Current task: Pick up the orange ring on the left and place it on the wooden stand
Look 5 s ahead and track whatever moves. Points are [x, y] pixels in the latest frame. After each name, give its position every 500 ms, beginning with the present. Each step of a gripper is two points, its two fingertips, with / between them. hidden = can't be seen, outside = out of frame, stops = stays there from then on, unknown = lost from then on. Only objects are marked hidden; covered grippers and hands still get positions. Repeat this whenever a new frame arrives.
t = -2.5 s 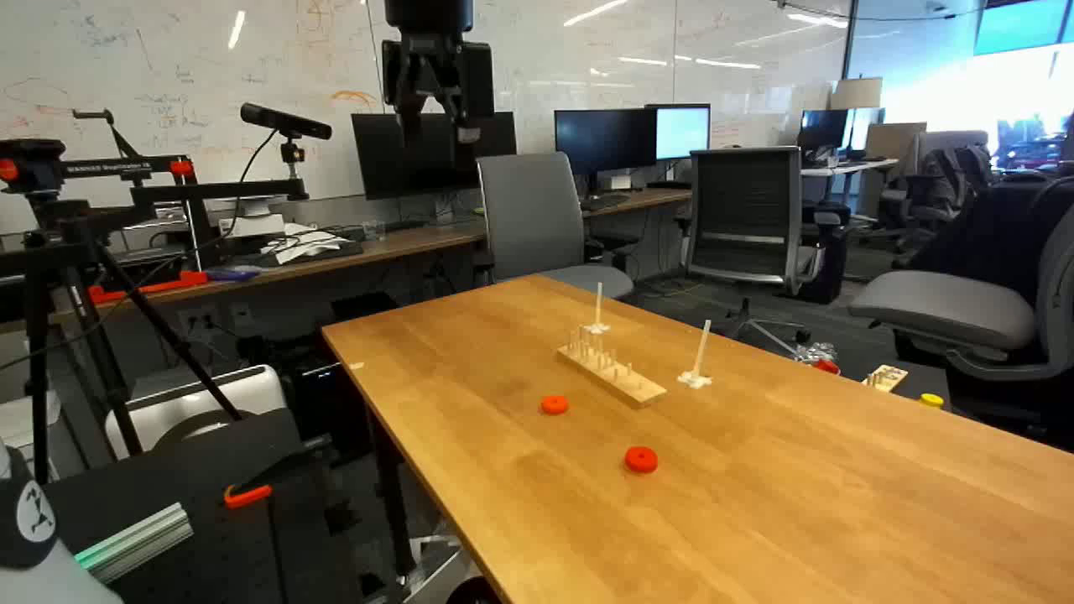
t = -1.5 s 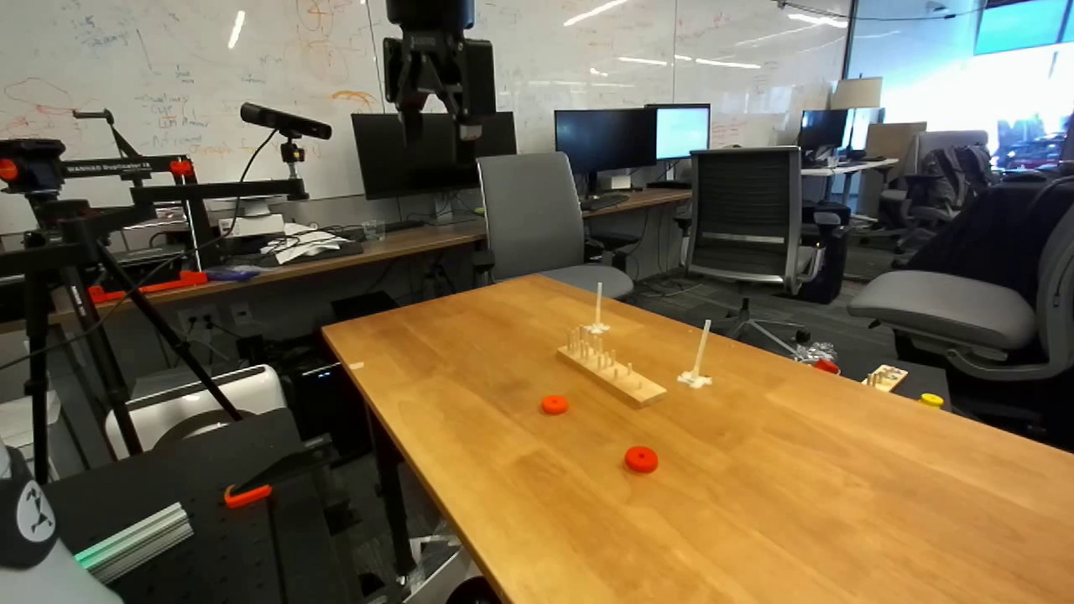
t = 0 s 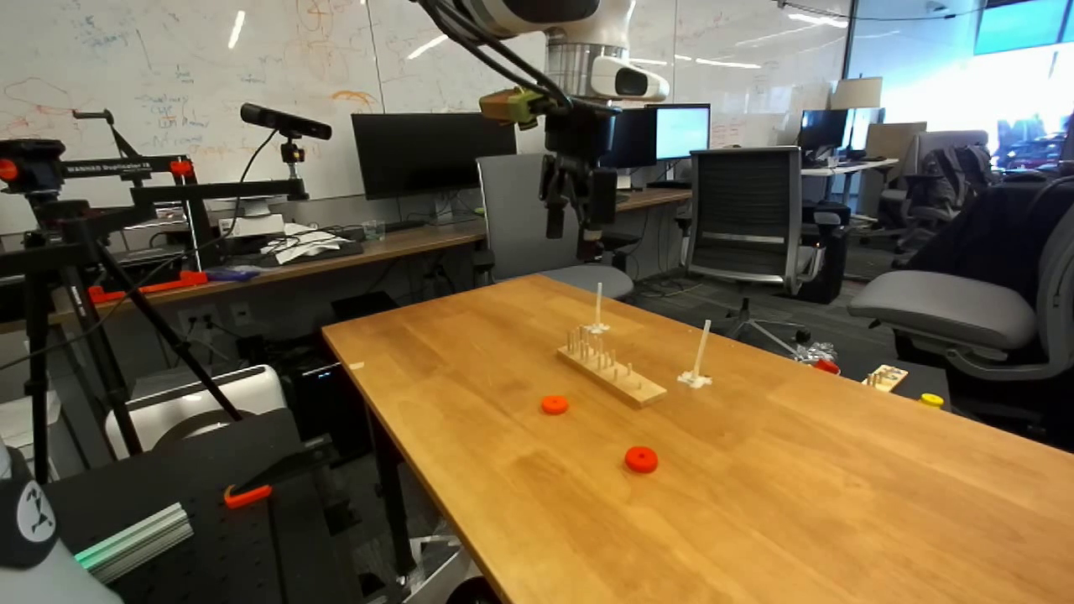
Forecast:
gripper: [586, 260]/[556, 240] [585, 267]/[555, 247] [584, 300]/[557, 277] [590, 334]/[564, 311] [590, 379]/[565, 356] [582, 408]/[555, 386] [580, 409]/[551, 388] [581, 410]/[550, 388] [578, 417]/[546, 394] [570, 419]/[537, 396] [561, 414]/[538, 397]

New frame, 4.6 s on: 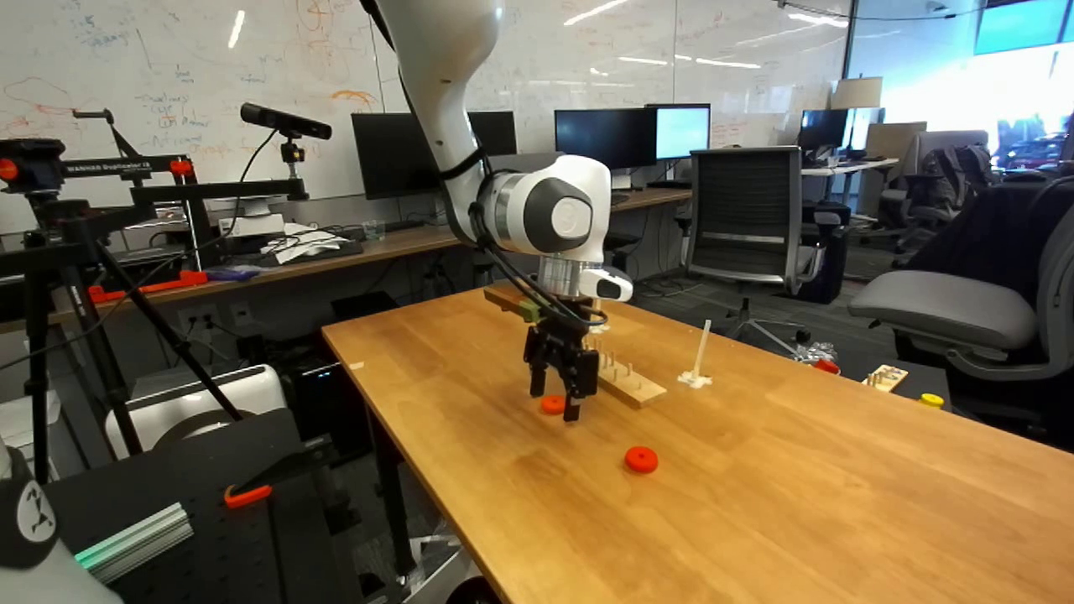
orange ring: [554, 404] [552, 403] [557, 401] [580, 357] [596, 331] [601, 325] [608, 333] [614, 342] [613, 352] [616, 359] [614, 363]
gripper: [569, 419]/[537, 396] [560, 412]/[540, 398] [562, 409]/[548, 399] [587, 368]/[573, 356] [603, 337]/[590, 326] [608, 334]/[596, 322] [613, 342]/[602, 330] [620, 351]/[610, 339] [618, 363]/[608, 351] [621, 368]/[610, 356] [619, 374]/[608, 362]

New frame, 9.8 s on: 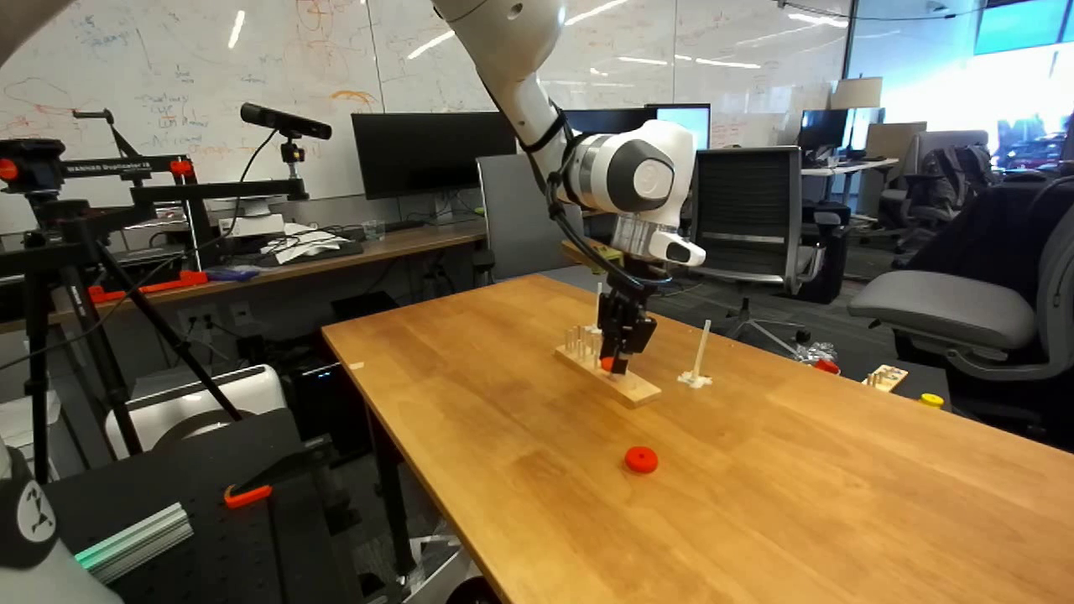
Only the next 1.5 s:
gripper: [618, 373]/[607, 363] [609, 387]/[598, 376] [612, 391]/[592, 372] [623, 349]/[596, 329]

